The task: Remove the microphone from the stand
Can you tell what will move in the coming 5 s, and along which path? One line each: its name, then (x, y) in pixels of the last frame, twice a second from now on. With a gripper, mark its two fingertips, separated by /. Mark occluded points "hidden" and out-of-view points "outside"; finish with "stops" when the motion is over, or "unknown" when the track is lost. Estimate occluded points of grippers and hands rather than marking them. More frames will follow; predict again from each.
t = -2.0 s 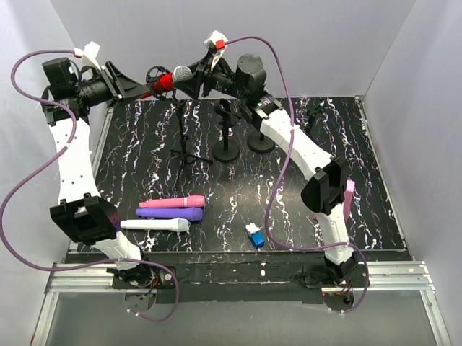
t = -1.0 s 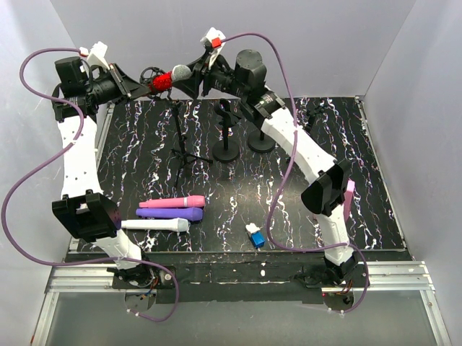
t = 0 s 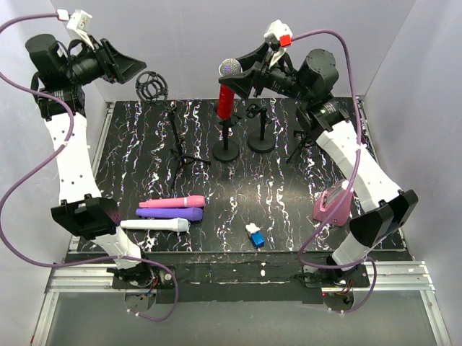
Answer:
red glitter microphone: (227, 89) (222, 75) (223, 75) (220, 88) (195, 141) (179, 176) (176, 189) (177, 192) stops
robot's left gripper: (135, 59)/(146, 63) (206, 59)/(212, 75) (232, 70)/(234, 83) (231, 80)/(234, 88) (203, 130)/(204, 142) (179, 184)/(178, 194) (179, 184)/(178, 194) (178, 185)/(178, 197) (160, 152)/(178, 166) (171, 127)/(186, 131) (178, 124)/(181, 125)
robot's right gripper: (219, 77)/(227, 63) (214, 52)/(222, 39) (213, 54)/(220, 42) (218, 69)/(229, 56) (259, 152)/(271, 131) (259, 162)/(271, 143) (258, 161)/(270, 143) (257, 160)/(268, 142) (256, 152)/(268, 134) (251, 140)/(261, 124) (248, 147)/(257, 131)

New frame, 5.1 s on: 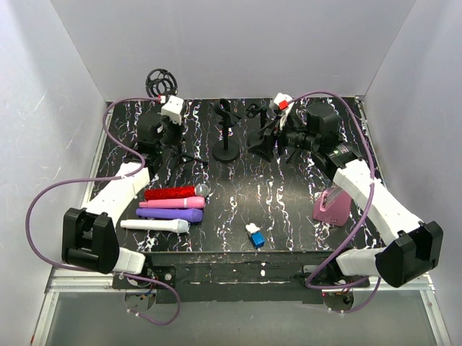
black tripod stand with ring shock mount: (176, 127) (189, 140) (202, 149) (206, 155) (206, 155) (206, 155) (206, 154) (205, 154) (203, 153) stops
white microphone: (155, 226) (154, 226) (154, 228) (152, 237) (149, 244) (148, 249) stops
robot's left gripper: (181, 125)/(183, 126) (195, 139)/(197, 141) (212, 154)/(213, 156) (214, 160)/(214, 163) (214, 159)/(214, 162) (214, 159)/(214, 162) (214, 159)/(215, 161) (213, 157)/(214, 160) stops
robot's right gripper: (248, 148)/(257, 133) (247, 159)/(253, 145) (241, 178)/(242, 165) (218, 179)/(219, 168) (210, 172)/(213, 166) (209, 172)/(210, 169) (211, 175)/(211, 175) (211, 173)/(211, 170) (221, 179)/(220, 163) (219, 174)/(223, 162) (208, 171)/(213, 164)

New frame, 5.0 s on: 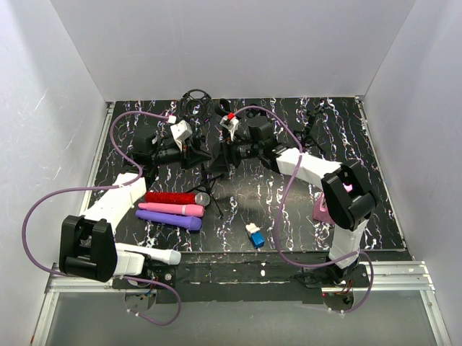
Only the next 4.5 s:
black tripod stand with ring shock mount: (201, 151) (202, 151) (202, 151) (202, 150) (202, 150) (202, 150) (202, 150) (201, 156) (204, 168) (204, 168)
robot's left gripper: (211, 155)/(212, 157) (211, 155)/(212, 157) (211, 156)/(212, 157) (212, 154)/(213, 156) (212, 153)/(213, 155) (212, 153)/(213, 155) (212, 153)/(213, 155) (203, 151)/(210, 166) (172, 160)/(191, 180) (143, 142)/(168, 153)
robot's right gripper: (207, 170)/(213, 164) (216, 184)/(222, 177) (210, 169)/(214, 161) (214, 177)/(219, 171) (211, 165)/(216, 158) (213, 169)/(218, 162) (217, 177)/(223, 168) (232, 170)/(239, 160) (256, 174)/(267, 160) (286, 142)/(311, 134)

